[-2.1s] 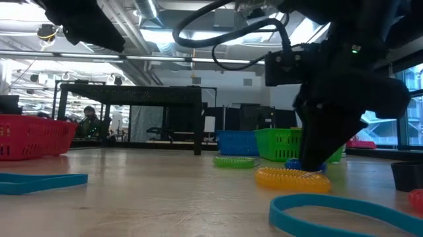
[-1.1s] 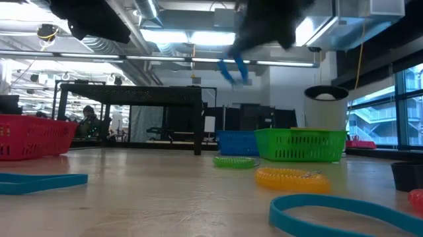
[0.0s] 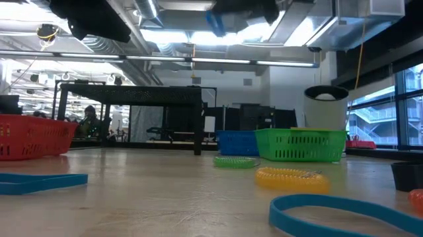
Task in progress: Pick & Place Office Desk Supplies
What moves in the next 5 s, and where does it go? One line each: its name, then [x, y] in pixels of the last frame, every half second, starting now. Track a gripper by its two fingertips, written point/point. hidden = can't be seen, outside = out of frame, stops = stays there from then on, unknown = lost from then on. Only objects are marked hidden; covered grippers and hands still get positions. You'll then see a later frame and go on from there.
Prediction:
blue spiral coil keychain: [215, 23] [243, 91] [252, 126] hidden hidden hidden hidden hidden hidden hidden hidden
green spiral coil keychain: [235, 162] [235, 162] [235, 162] [235, 162] [235, 162] [235, 162] [235, 162] [233, 162] [229, 161] [225, 161] [184, 45]
robot's right gripper: [212, 14]/[213, 16] [239, 89]/[241, 90] [245, 123]/[246, 123] [243, 127]/[245, 127] [236, 121]/[248, 123] [214, 88]/[222, 95] [214, 118]/[220, 123] [218, 165]/[225, 166] [220, 171]/[225, 171] [219, 165]/[220, 165] [181, 32]/[182, 34]

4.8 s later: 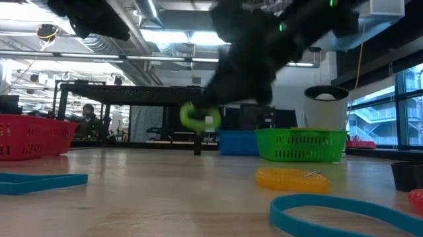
green spiral coil keychain: [200, 117] [177, 14] hidden [219, 47] [243, 104] [249, 127] [249, 131] [249, 132] hidden hidden hidden
robot's right gripper: [197, 107]/[197, 108] outside outside [215, 41]/[218, 42] [237, 101]/[240, 101] [241, 125]/[244, 125] [241, 128]/[244, 128] [240, 129]/[242, 130] [237, 117]/[245, 118] [232, 96]/[240, 106] [358, 58]/[344, 78]

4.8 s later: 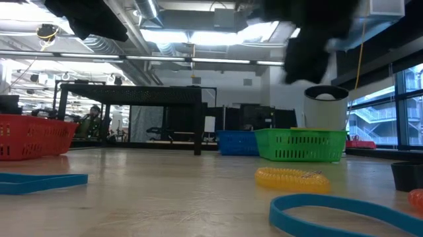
wide black band: [409, 176] [409, 176] [409, 176] [411, 177] [412, 177] hidden hidden hidden [211, 10] [209, 11] [206, 11]
robot's left gripper: [127, 39]/[126, 34] [130, 39]/[130, 34] [130, 38]/[129, 34] [130, 38]/[129, 34] [130, 39]/[129, 34] [130, 38]/[130, 34] [133, 36]/[132, 32] [164, 27]/[163, 25] outside outside outside
robot's right gripper: [291, 64]/[287, 81] [392, 52]/[366, 76] outside/[379, 146] outside/[394, 185] outside [301, 1]/[299, 3] outside outside outside [197, 11]/[198, 12] [194, 6]/[195, 7]

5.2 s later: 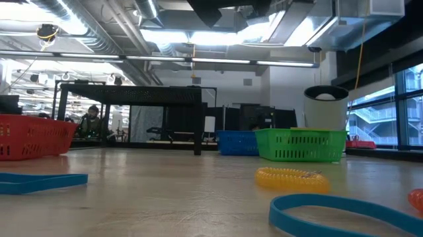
wide black band: [206, 10] [206, 9] [206, 9] [204, 9] [180, 16] [94, 40] [31, 100] [32, 109] [32, 112] hidden hidden
robot's left gripper: outside outside outside outside [183, 0]/outside [88, 25]/[87, 25] [35, 89]/[34, 89] [34, 102]/[32, 104] [41, 86]/[38, 90] [53, 83]/[53, 85] [106, 56]/[104, 53]
robot's right gripper: [194, 4]/[195, 6] [193, 2]/[193, 3] [193, 2]/[194, 3] outside/[194, 5] outside/[248, 14] [274, 11]/[269, 34] [270, 11]/[266, 33] [270, 11]/[266, 33] [263, 18]/[261, 38] [273, 31]/[272, 54] [296, 146]/[282, 144]

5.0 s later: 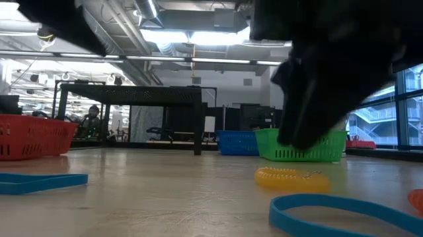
yellow spiral coil keychain: [292, 180] [305, 180] [265, 117] [225, 54] [202, 16] hidden [253, 98] hidden hidden hidden hidden
robot's left gripper: [106, 56]/[104, 53] [119, 41]/[116, 37] [119, 41]/[117, 37] [125, 36]/[124, 33] [126, 35]/[124, 32] [126, 35]/[125, 32] [126, 35]/[125, 32] [126, 35]/[125, 32] [126, 35]/[125, 32] [123, 37]/[121, 34] [122, 42]/[118, 38]
robot's right gripper: [296, 146]/[282, 144] [293, 188]/[281, 179] [284, 184]/[283, 183] [221, 102]/[222, 102] outside outside [249, 81]/[250, 81] [254, 122]/[255, 121] [252, 127]/[262, 126] [248, 115]/[260, 116] [244, 60]/[254, 69]

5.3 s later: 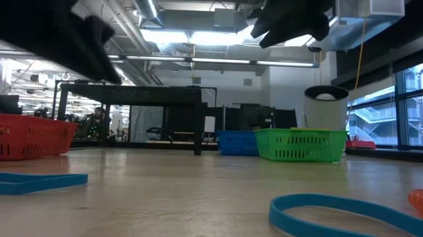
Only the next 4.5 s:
teal rubber band: [38, 183] [38, 183] [38, 183] [42, 184] [59, 127] [77, 70] [91, 24] hidden hidden hidden
robot's left gripper: [118, 81]/[105, 78] [82, 147]/[62, 149] [50, 161]/[24, 162] [53, 185]/[12, 193] [44, 197]/[32, 200] [46, 147]/[45, 147] outside outside outside [59, 79]/[59, 79]
robot's right gripper: [253, 37]/[261, 47] [253, 34]/[262, 43] [253, 33]/[262, 42] [253, 33]/[262, 43] [253, 33]/[262, 43] [253, 33]/[262, 43] [253, 33]/[262, 43] [252, 33]/[262, 41] [250, 46]/[260, 53] [246, 59]/[256, 64]

